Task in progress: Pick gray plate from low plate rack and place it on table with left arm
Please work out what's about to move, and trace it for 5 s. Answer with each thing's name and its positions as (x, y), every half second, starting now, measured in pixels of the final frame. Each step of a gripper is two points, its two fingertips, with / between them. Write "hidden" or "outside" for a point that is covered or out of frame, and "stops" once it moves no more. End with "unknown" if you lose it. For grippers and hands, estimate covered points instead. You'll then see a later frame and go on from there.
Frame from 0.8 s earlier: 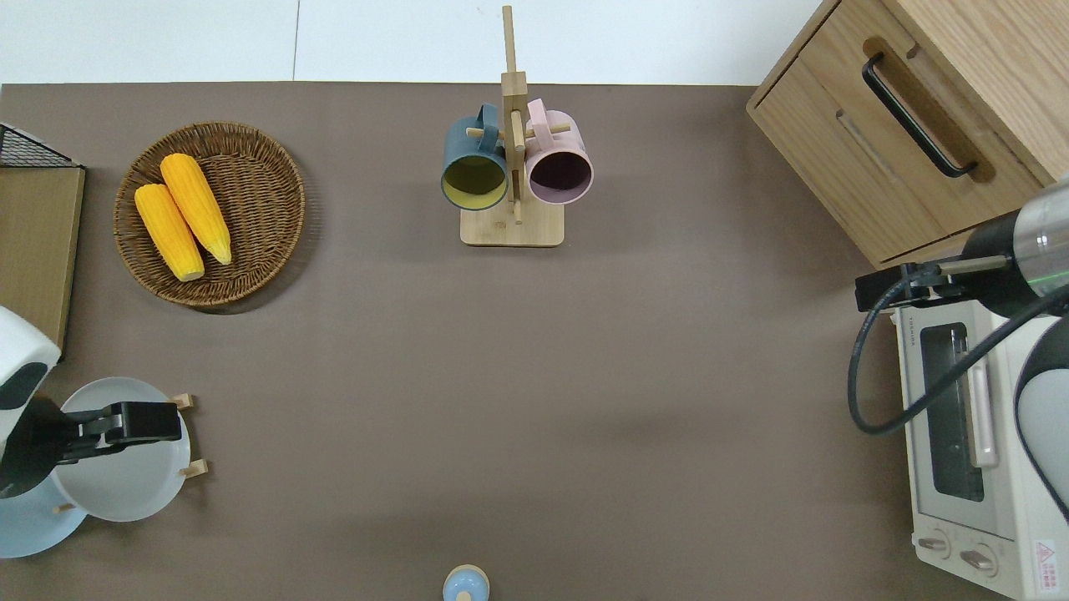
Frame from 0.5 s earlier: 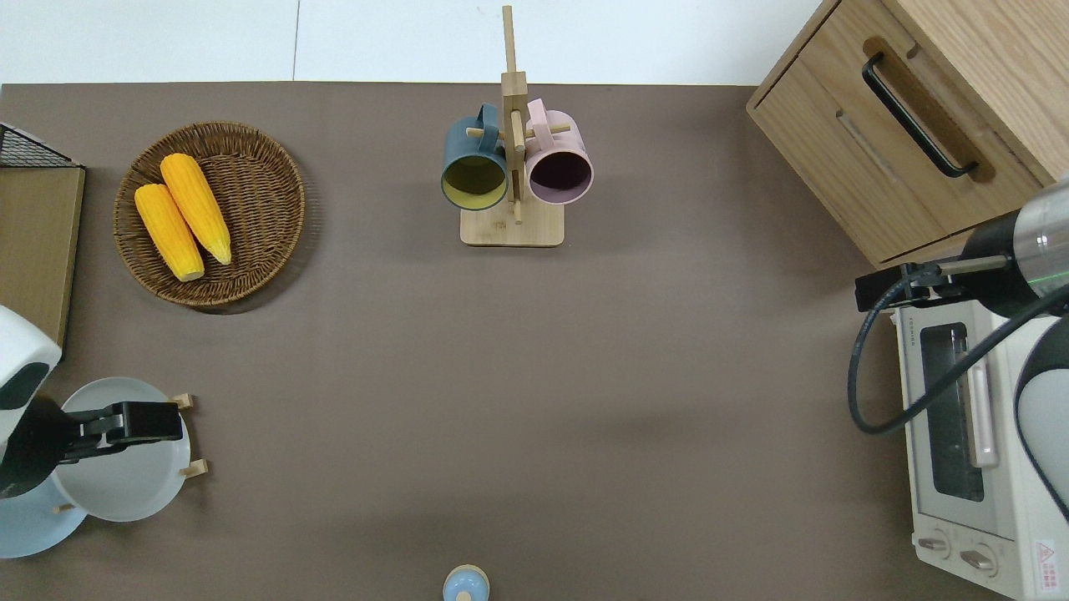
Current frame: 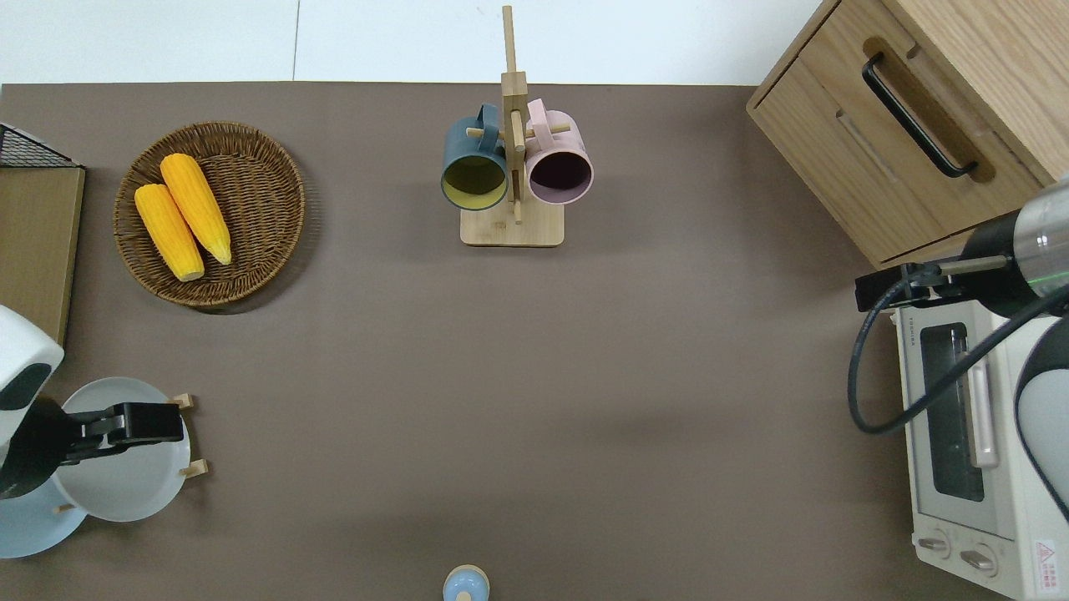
gray plate: (122, 449) (122, 449) (122, 449) (122, 449) (122, 449) (124, 447) (124, 447) (109, 448) (83, 451) (153, 438) (223, 426)
robot's left gripper: (176, 430)/(80, 454) (94, 460)/outside (79, 463)/outside (90, 446)/(7, 458) (108, 431)/(32, 441) (82, 434)/(73, 435) (82, 433)/(73, 434) (71, 432)/(62, 433) (38, 432)/(28, 433) (96, 422)/(86, 423) (178, 406)/(170, 407)

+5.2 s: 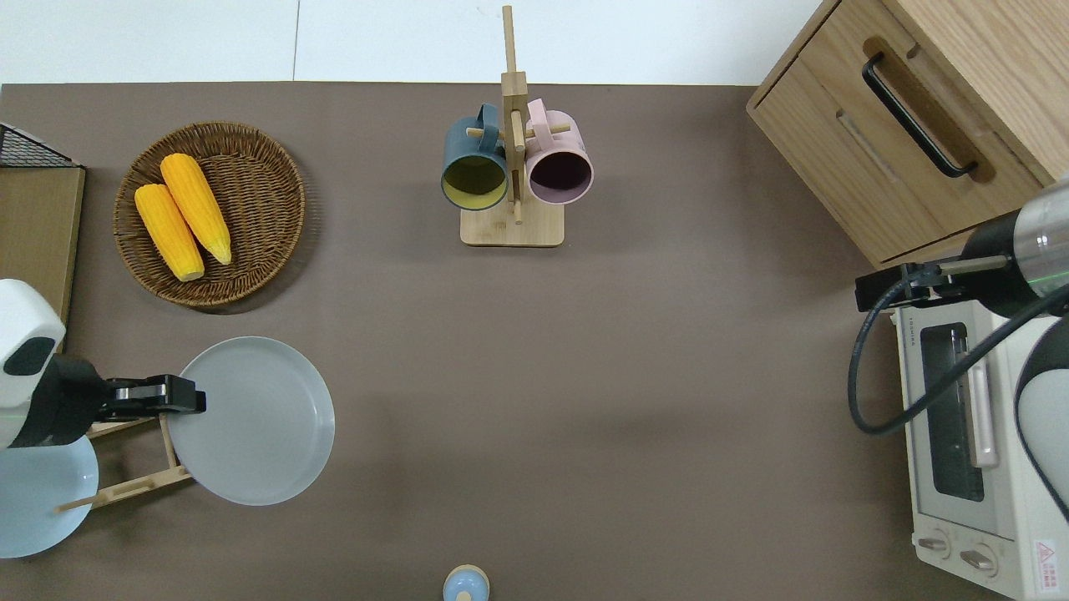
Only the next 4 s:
gray plate: (251, 421) (285, 421) (320, 421) (340, 422) (355, 426) (369, 429) stops
robot's left gripper: (204, 402)/(197, 404) (273, 396)/(266, 397) (295, 403)/(288, 404) (295, 405)/(289, 405) (320, 410)/(294, 411) (324, 405)/(270, 405) (314, 376)/(250, 377) (281, 367)/(209, 367) (239, 379)/(157, 378)

